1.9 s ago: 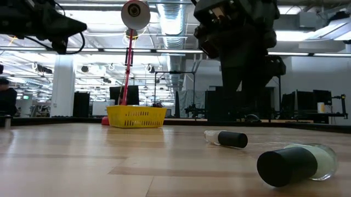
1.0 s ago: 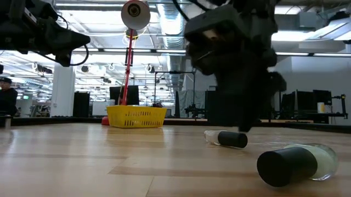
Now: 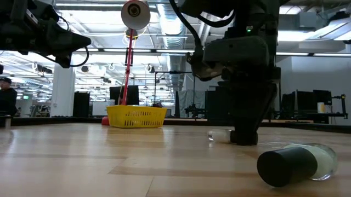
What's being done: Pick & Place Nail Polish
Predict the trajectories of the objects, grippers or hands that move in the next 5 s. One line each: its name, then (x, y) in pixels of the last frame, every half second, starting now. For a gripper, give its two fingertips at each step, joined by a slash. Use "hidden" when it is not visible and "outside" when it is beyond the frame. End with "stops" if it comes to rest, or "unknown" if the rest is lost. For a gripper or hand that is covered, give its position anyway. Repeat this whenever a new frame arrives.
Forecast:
pale pink nail polish bottle with black cap: (231, 137) (185, 100) (156, 76) (153, 76) (147, 90) (149, 96) hidden hidden hidden hidden hidden
robot's right gripper: (251, 157)/(253, 157) (193, 109)/(195, 110) (154, 76)/(156, 77) (153, 77)/(155, 78) (148, 97)/(150, 97) (150, 100)/(153, 100) (150, 99)/(153, 100) (147, 98)/(155, 99) (154, 81)/(160, 83) (159, 67)/(161, 72) (201, 36)/(188, 50)

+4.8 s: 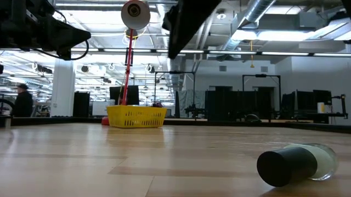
pale green nail polish bottle with black cap: (297, 165) (297, 165) (297, 165) (309, 169) (255, 138) (185, 97) (142, 77) (142, 89) hidden hidden hidden
robot's right gripper: (177, 49)/(171, 59) (252, 30)/(220, 49) (331, 96)/(254, 108) outside (245, 168)/(237, 165) (131, 60)/(132, 62) (135, 68)/(137, 69) (135, 85)/(137, 86) (134, 98)/(136, 98) (132, 97)/(138, 99) outside

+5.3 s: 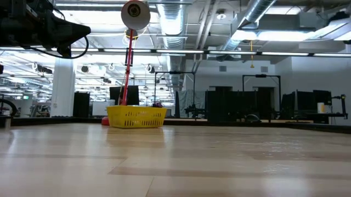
robot's left gripper: (91, 31)/(91, 31) (91, 31)/(91, 31) (91, 31)/(91, 31) (91, 31)/(91, 31) (91, 31)/(91, 31) (91, 31)/(91, 31) (91, 31)/(91, 31) (87, 26)/(87, 26) (76, 17)/(76, 17) (73, 18)/(73, 18) (71, 20)/(71, 20)
robot's right gripper: outside (263, 9)/(263, 12) (280, 10)/(280, 10) (277, 34)/(277, 34) (282, 42)/(282, 42) stops

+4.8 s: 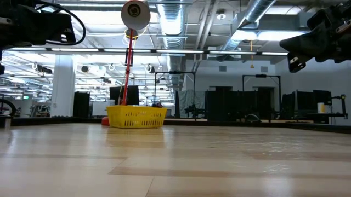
robot's left gripper: (70, 19)/(70, 19) (74, 32)/(74, 32) (79, 37)/(79, 37) (80, 37)/(80, 37) (80, 36)/(80, 36) stops

